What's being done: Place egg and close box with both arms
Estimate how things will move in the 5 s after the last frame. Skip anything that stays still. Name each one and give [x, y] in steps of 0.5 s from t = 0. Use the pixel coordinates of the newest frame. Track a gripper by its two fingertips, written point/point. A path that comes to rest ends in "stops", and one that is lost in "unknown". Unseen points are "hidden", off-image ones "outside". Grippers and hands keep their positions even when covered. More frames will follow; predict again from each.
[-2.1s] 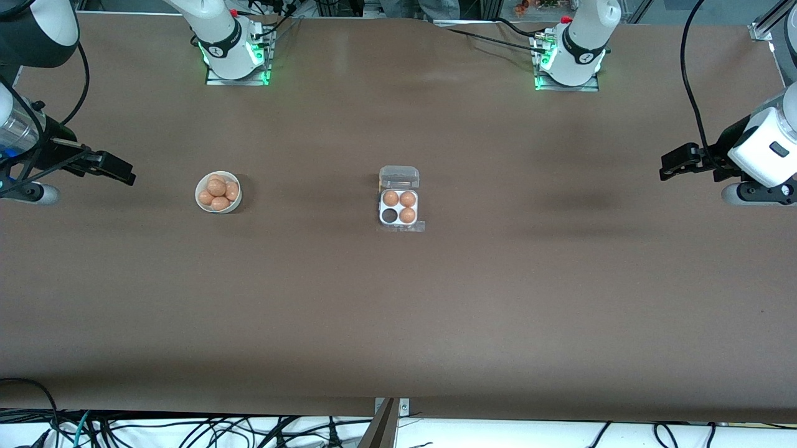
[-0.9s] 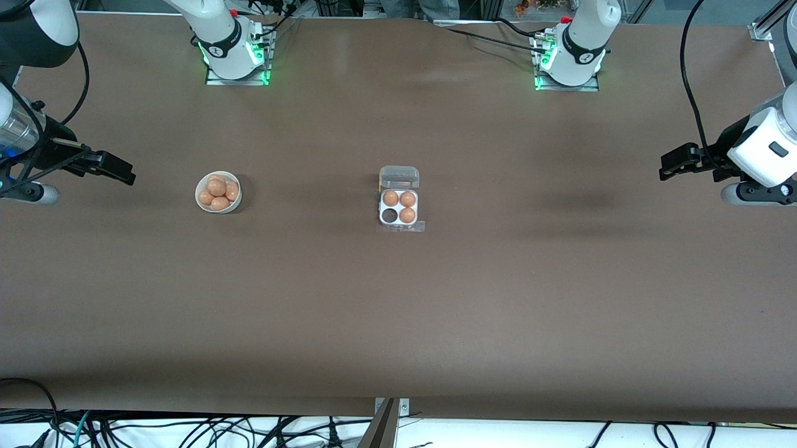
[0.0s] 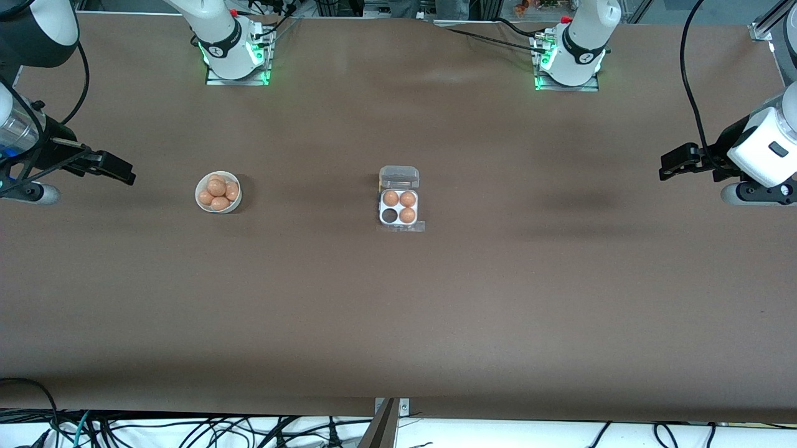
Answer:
robot's right gripper: [86, 173]/[131, 181] [86, 172]/[131, 181] [93, 173]/[137, 181] [134, 182]/[174, 188] [176, 187]/[211, 187] [187, 183]/[220, 182] [193, 189]/[225, 188] [205, 189]/[237, 188] stops

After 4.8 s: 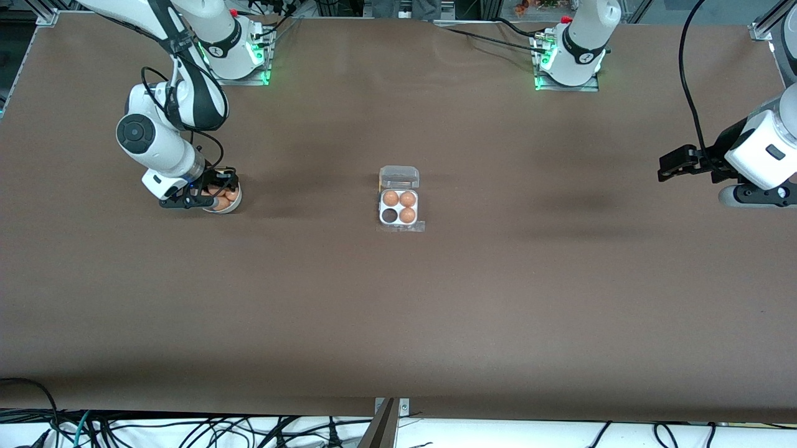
brown egg: [217, 188] [217, 188] [217, 188] [217, 188] [217, 188] [211, 192] [216, 196] [292, 215] [352, 222] [374, 219] [385, 220]
robot's right gripper: [208, 190]/[232, 189] [210, 189]/[230, 188] [211, 188]/[228, 187] [210, 188]/[227, 187] [210, 187]/[227, 186] [206, 188]/[223, 187] [209, 191]/[227, 191] [286, 209]/[304, 211] [345, 214]/[363, 218] [367, 211]/[384, 215] [378, 214]/[395, 218]

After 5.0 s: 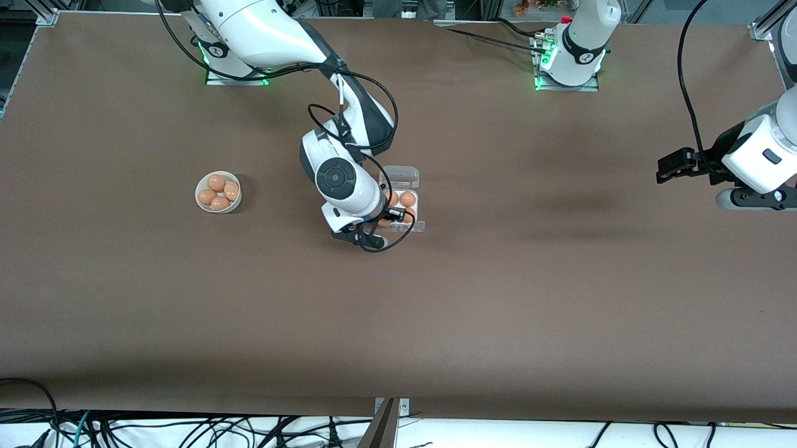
robot's left gripper: [660, 178]/[710, 179] [660, 178]/[710, 179] [661, 178]/[710, 179] [661, 178]/[710, 179] [661, 178]/[710, 179] [626, 174]/[668, 175] [499, 138]/[522, 136] [446, 128]/[454, 127] [416, 127]/[421, 127] [400, 141]/[403, 141] [397, 156]/[400, 155]
robot's right gripper: [377, 215]/[394, 218] [384, 213]/[400, 216] [385, 211]/[401, 214] [381, 208]/[404, 214] [369, 215]/[401, 221] [314, 243]/[349, 248] [203, 256]/[242, 258] [87, 214]/[133, 217] [47, 155]/[93, 161] [59, 159]/[104, 166] [62, 161]/[107, 168]

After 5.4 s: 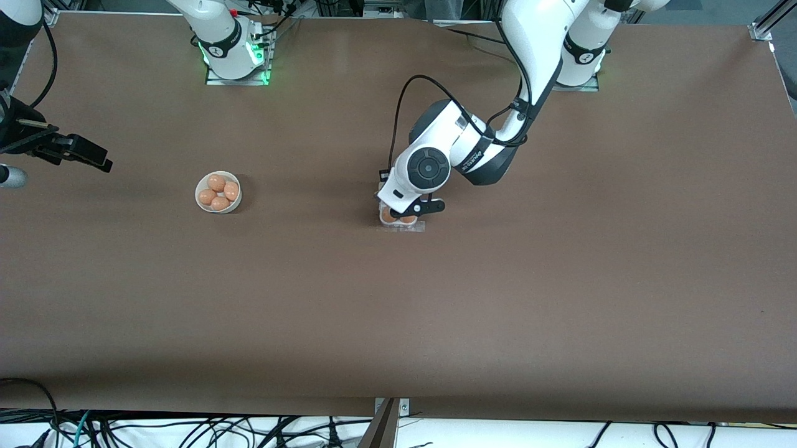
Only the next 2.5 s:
robot's left gripper: [399, 173]/[403, 172] [404, 204]/[418, 202] [439, 248]/[479, 238] [521, 257]/[565, 249] [657, 249]/[708, 244] [719, 199]/[774, 198]

